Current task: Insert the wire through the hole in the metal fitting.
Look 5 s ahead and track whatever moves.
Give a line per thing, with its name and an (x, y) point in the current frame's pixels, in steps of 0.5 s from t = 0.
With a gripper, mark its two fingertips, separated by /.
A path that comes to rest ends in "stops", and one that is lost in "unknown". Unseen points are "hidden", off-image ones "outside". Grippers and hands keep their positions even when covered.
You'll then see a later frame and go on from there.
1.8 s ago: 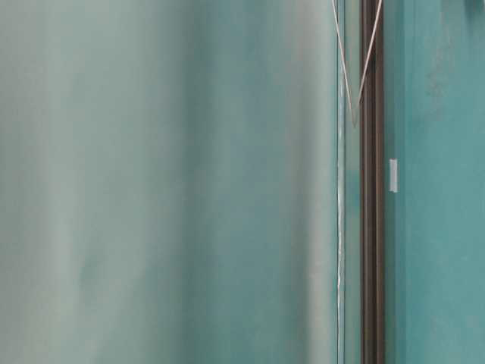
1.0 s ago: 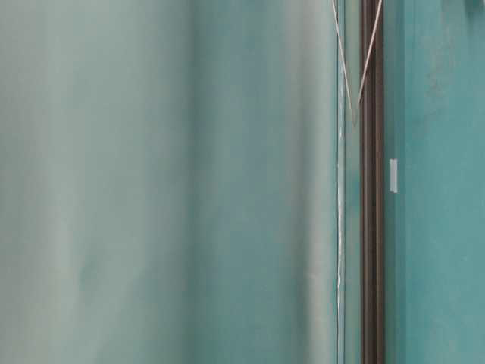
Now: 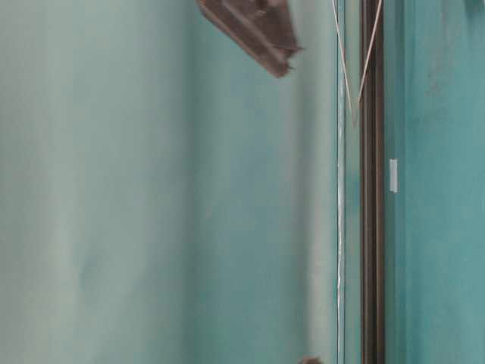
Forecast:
thin silver wire: (357, 61) (357, 61) (357, 61) (357, 61) (357, 61) (357, 61) (357, 62) (369, 82) (362, 70) (353, 52) (360, 50)
right gripper: (283, 74)/(299, 50) (354, 74)/(371, 54) (424, 74)/(443, 58) (470, 77)/(483, 65) (481, 85)/(483, 74) (483, 76)/(483, 72) (481, 77)/(482, 72) (401, 71)/(411, 60) outside outside outside
left gripper: (309, 358)/(318, 360) (339, 349)/(357, 361) (369, 340)/(396, 361) (386, 333)/(418, 359) (384, 328)/(419, 355) (383, 327)/(419, 353) (383, 327)/(419, 353) (383, 327)/(419, 353) (386, 337)/(409, 352) (389, 347)/(399, 351) outside

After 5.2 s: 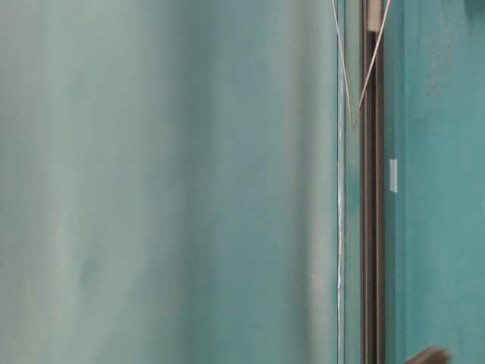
thin silver wire: (365, 44) (377, 52) (362, 61) stops
left gripper: (436, 349)/(447, 353) (480, 313)/(483, 319) outside outside outside outside outside outside outside outside outside

